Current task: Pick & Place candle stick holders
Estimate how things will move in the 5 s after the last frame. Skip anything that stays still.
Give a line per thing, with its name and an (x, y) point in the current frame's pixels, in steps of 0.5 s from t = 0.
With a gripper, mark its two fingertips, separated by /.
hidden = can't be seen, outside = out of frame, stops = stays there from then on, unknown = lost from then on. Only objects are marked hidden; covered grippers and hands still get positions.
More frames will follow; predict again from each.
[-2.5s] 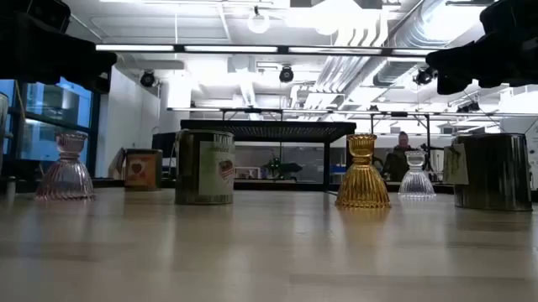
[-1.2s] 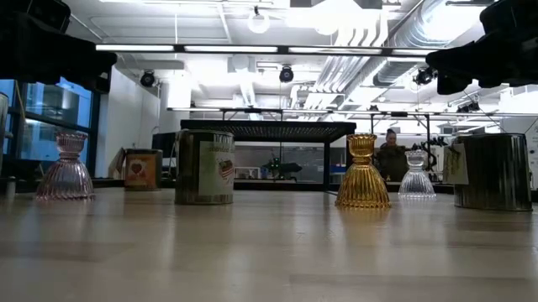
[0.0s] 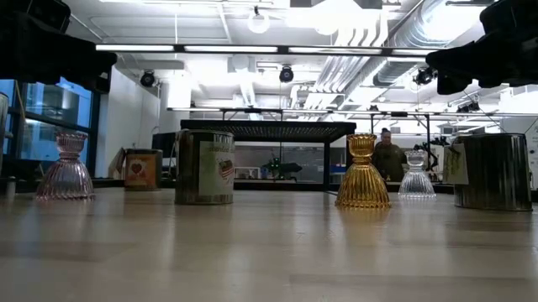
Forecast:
robot's right gripper: (428, 58)/(428, 58) (428, 58)/(428, 58) (428, 58)/(428, 58) (428, 58)/(428, 58) (429, 56)/(429, 56) (414, 69)/(414, 69) (413, 53)/(413, 53) (405, 59)/(405, 59) (400, 82)/(400, 82) (395, 89)/(399, 96) (384, 91)/(389, 100)

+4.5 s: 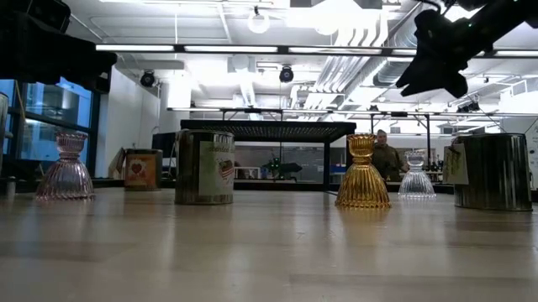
robot's right gripper: (395, 89)/(399, 96) (384, 91)/(389, 100) (404, 98)/(411, 101) (419, 119)/(427, 120) (421, 138)/(430, 137) (412, 140)/(427, 140) (414, 149)/(428, 148) (419, 156)/(433, 155) (418, 159)/(433, 158) stops

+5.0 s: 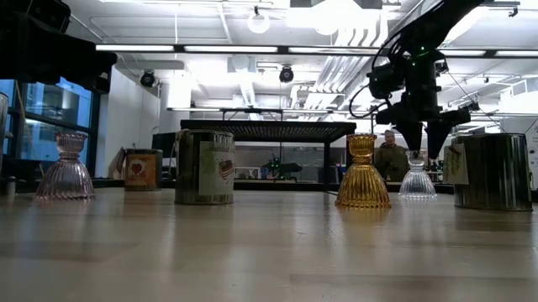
clear glass candlestick holder: (417, 175) (418, 175) (419, 174) (417, 174) (410, 156) (402, 138) (395, 120) (367, 99) (333, 98) (320, 104) (317, 108)
robot's right gripper: (418, 161)/(434, 161) (419, 164)/(432, 165) (424, 165)/(427, 165) (423, 162)/(425, 162) (419, 153)/(421, 153) (412, 131)/(413, 131) (400, 107)/(401, 108) (372, 88)/(373, 89) (337, 88)/(338, 88) (324, 93)/(326, 94) (321, 98)/(322, 98)

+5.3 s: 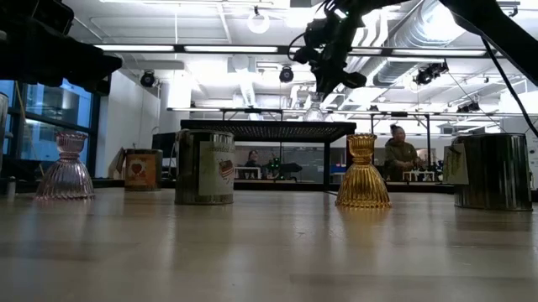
robot's right gripper: (319, 102)/(320, 102) (319, 103)/(320, 103) (320, 103)/(321, 103) (320, 102)/(322, 103) (319, 105)/(321, 106) (319, 105)/(322, 107) (316, 105)/(322, 108) (315, 102)/(323, 105) (317, 97)/(325, 101) (321, 86)/(329, 90) (331, 71)/(338, 75)

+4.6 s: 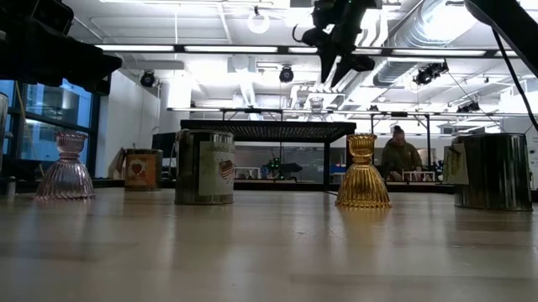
silver tin can with paper tag: (492, 172) (492, 172) (492, 172) (492, 172) (492, 172) (492, 172) (492, 172) (493, 172) (473, 171) (482, 171) (468, 149)
robot's right gripper: (323, 83)/(331, 87) (334, 69)/(341, 73) (376, 63)/(381, 67) (432, 72)/(437, 76) (471, 86)/(477, 94) (508, 88)/(509, 94) (503, 118)/(509, 124) (512, 144)/(518, 148) (500, 153)/(504, 158) (495, 156)/(495, 156) (476, 142)/(476, 142)

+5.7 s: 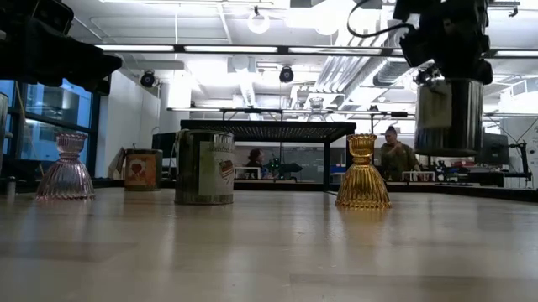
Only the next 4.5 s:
silver tin can with paper tag: (449, 117) (422, 102) (362, 83) (307, 89) (302, 93) (297, 97) (292, 101) stops
robot's left gripper: (118, 64)/(101, 55) (126, 62)/(112, 53) (127, 60)/(113, 51) (127, 61)/(112, 52) (127, 61)/(112, 52) (127, 61)/(113, 52) (134, 65)/(124, 57) (142, 51)/(139, 41) (143, 27)/(143, 15) (190, 11)/(194, 1)
robot's right gripper: (451, 101)/(451, 101) (426, 89)/(426, 89) (369, 72)/(369, 72) (319, 77)/(319, 77) (306, 85)/(306, 85) (305, 86)/(305, 86) (302, 85)/(304, 86) (302, 84)/(306, 87) (311, 60)/(320, 66) (342, 39)/(349, 43)

